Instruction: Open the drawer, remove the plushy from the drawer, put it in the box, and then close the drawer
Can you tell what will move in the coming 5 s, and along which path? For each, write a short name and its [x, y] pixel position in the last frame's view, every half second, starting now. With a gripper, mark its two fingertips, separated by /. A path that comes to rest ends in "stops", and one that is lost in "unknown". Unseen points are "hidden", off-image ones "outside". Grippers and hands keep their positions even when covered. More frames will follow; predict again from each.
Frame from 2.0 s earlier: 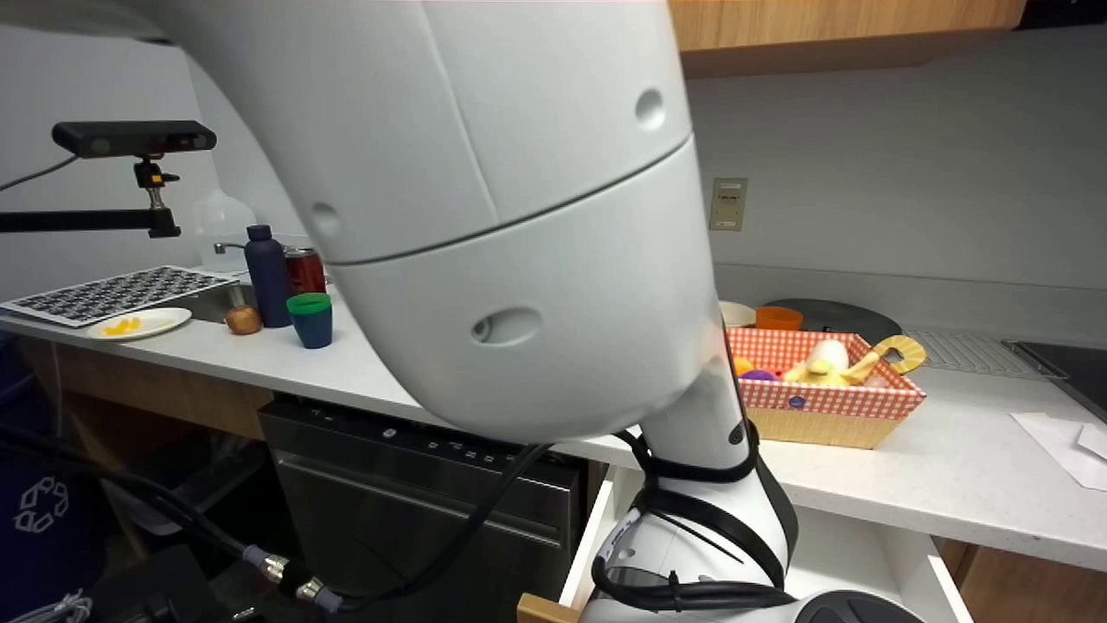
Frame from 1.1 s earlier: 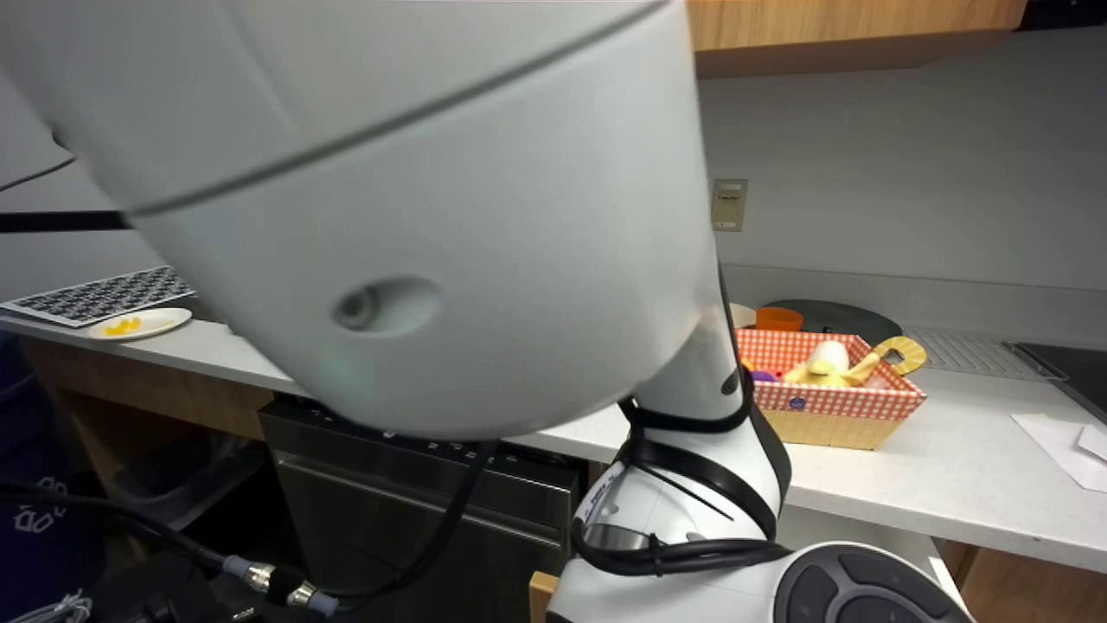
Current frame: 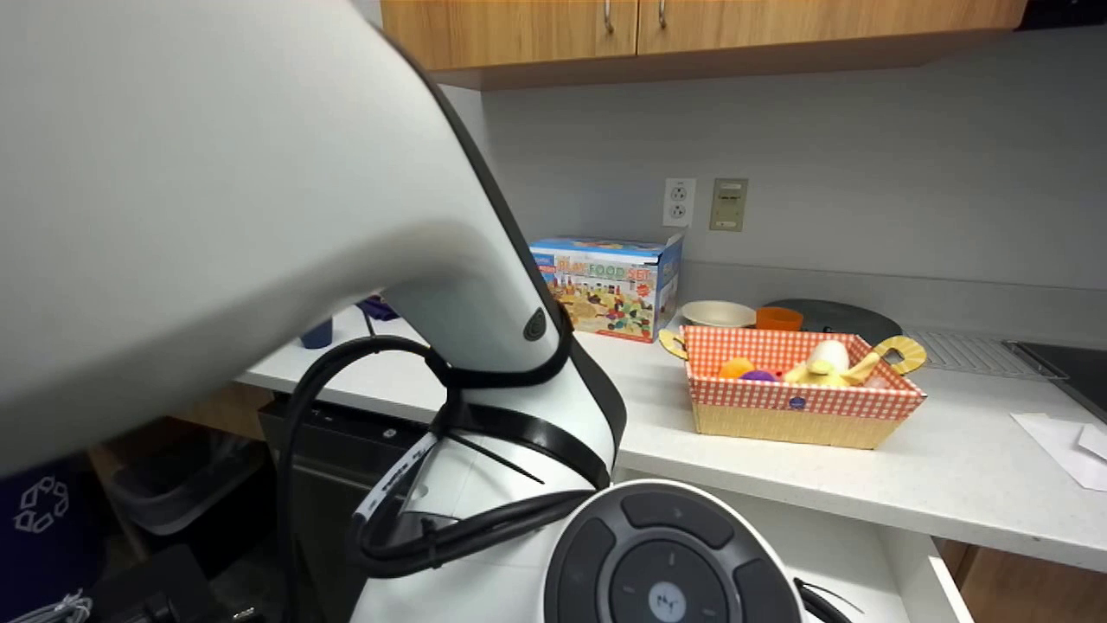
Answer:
gripper: outside outside/[642, 567] [663, 526]/[586, 489] [667, 542]/[591, 502] [683, 553]/[608, 516] [698, 577]/[622, 540] [698, 608]/[618, 571] [692, 608]/[612, 574] [693, 611]/[613, 577] outside [752, 614]/[658, 608]

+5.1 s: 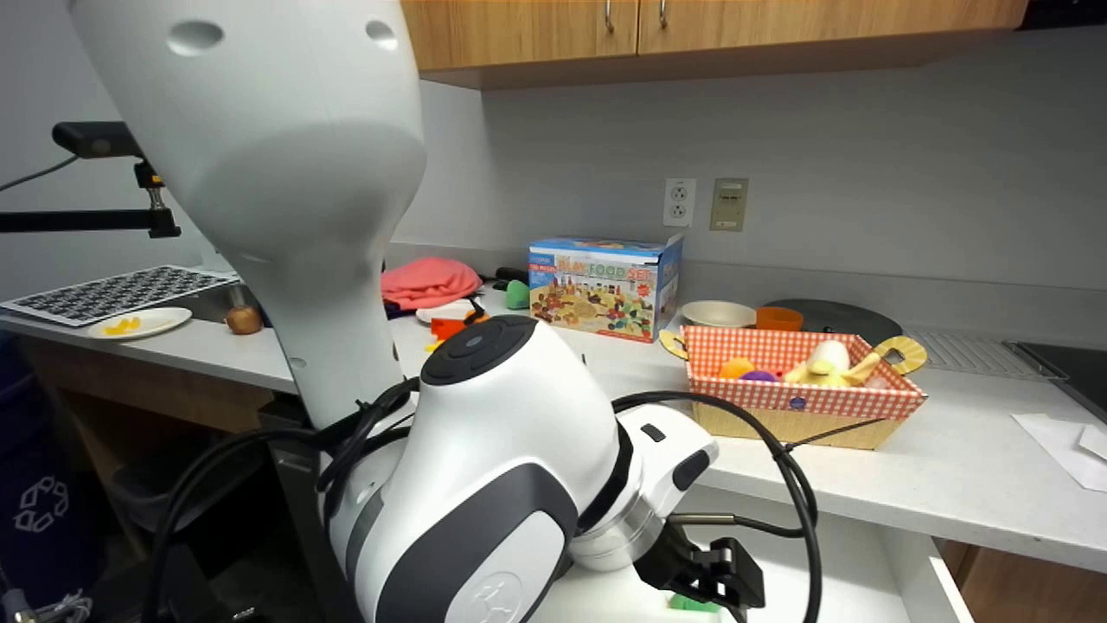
gripper: [735, 607]/[644, 603] [713, 605]/[625, 600] outside outside outside outside outside [654, 514]/[582, 540] [676, 480]/[608, 508] [684, 544]/[607, 550] [725, 559]/[642, 554]

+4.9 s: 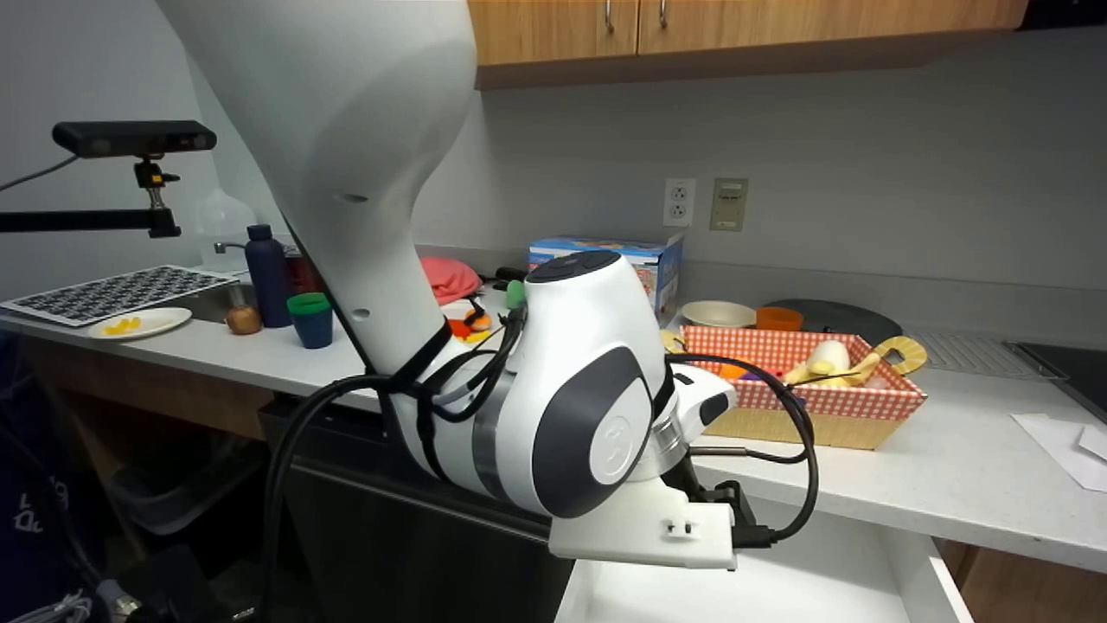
plush pineapple toy: hidden hidden hidden hidden hidden hidden [806, 620] [785, 535] [784, 530] [803, 440] [784, 275]
gripper: [726, 559]/[642, 554] [715, 592]/[632, 573] outside outside outside outside [813, 584]/[805, 582] [787, 451]/[780, 451] [774, 448]/[767, 448] [801, 374]/[794, 375] [779, 196]/[773, 198]

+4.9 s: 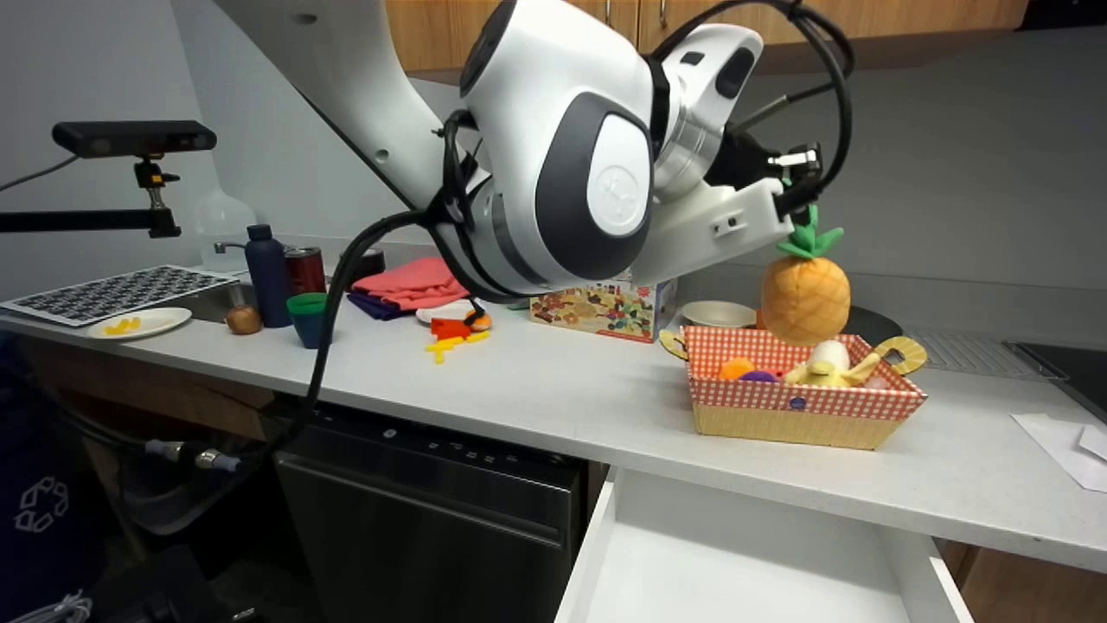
plush pineapple toy: [804, 286] [734, 248] [751, 260] [761, 292] [772, 325] [777, 337] stops
gripper: [800, 219]/[794, 221] [730, 187]/[725, 189] [750, 202]/[745, 204] [787, 204]/[758, 215] [840, 140]/[767, 177] [848, 250]/[762, 278] [829, 448]/[732, 451] [857, 497]/[745, 500] [831, 564]/[716, 560] outside outside

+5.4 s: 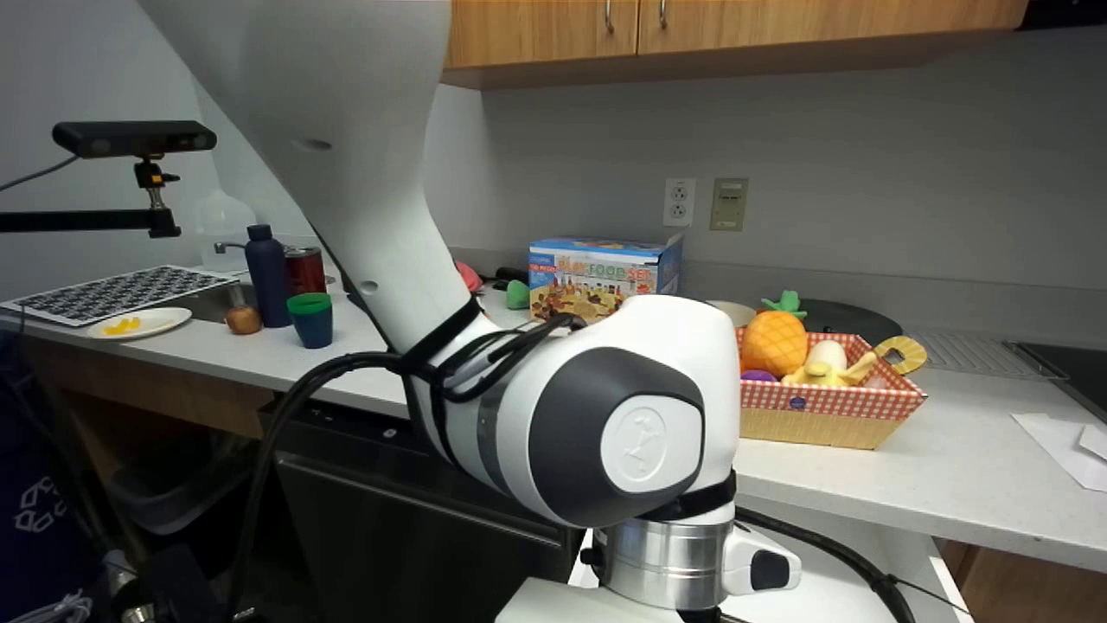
white drawer with wooden front: [763, 597] [767, 584] [771, 571] [775, 561] [775, 560] [775, 559] [775, 558] [776, 554] stops
gripper: outside outside outside [732, 506]/[655, 492] [759, 505]/[678, 495] [766, 558]/[681, 547] [738, 570]/[661, 553] [733, 542]/[661, 522] [749, 511]/[677, 494] [777, 443]/[693, 437] [757, 352]/[669, 362]

